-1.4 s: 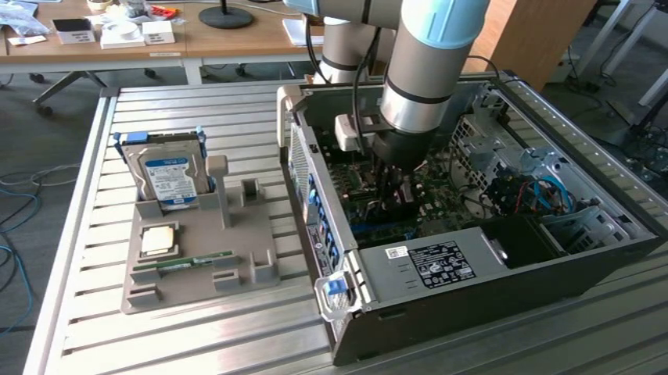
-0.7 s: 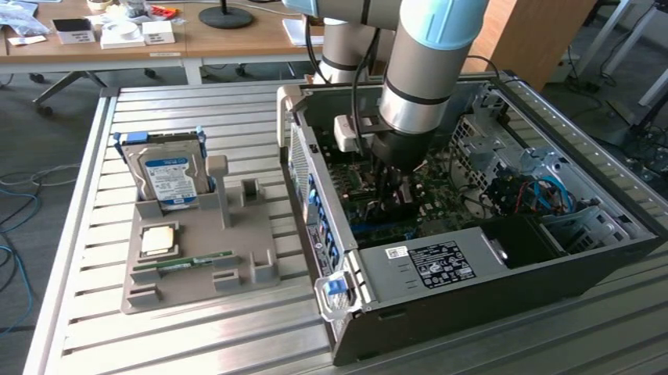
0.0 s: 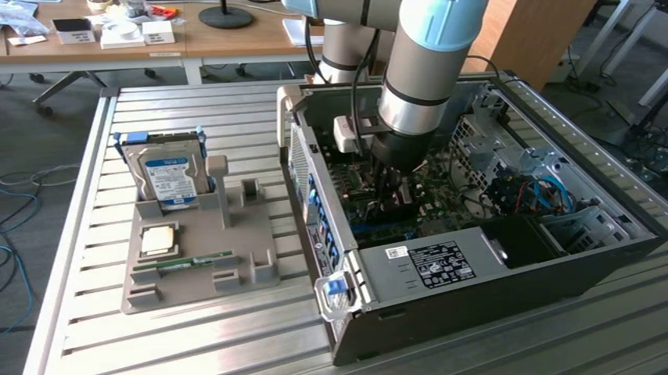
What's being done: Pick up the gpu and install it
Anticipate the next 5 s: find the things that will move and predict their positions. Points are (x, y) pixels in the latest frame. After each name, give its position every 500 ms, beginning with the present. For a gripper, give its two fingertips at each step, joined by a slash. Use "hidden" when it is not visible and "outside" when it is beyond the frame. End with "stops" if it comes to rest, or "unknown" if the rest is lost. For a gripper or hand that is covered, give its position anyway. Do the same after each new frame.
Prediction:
gripper: (378, 203)/(381, 212) (378, 204)/(381, 213) (378, 204)/(381, 213) (378, 204)/(381, 213) (377, 202)/(382, 214) (377, 200)/(383, 216) (378, 195)/(384, 211) (381, 187)/(387, 202) (383, 179)/(389, 195) (385, 172)/(392, 188) (387, 166)/(394, 182)

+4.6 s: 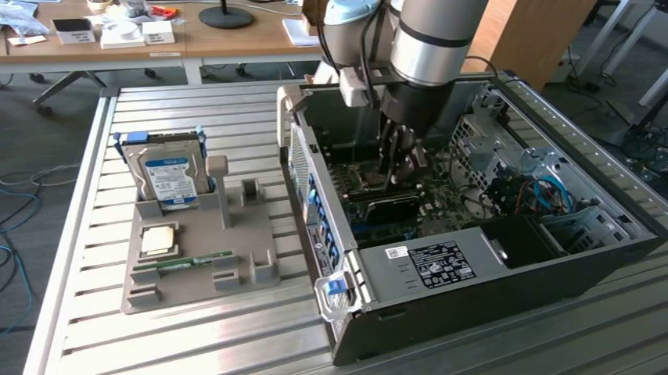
gripper: (385, 171)/(392, 187) (387, 165)/(394, 181) (387, 164)/(394, 180) (387, 164)/(394, 180) (388, 163)/(394, 179) (388, 163)/(394, 179) (388, 163)/(394, 179) (388, 165)/(393, 177) (391, 170)/(391, 172) stops

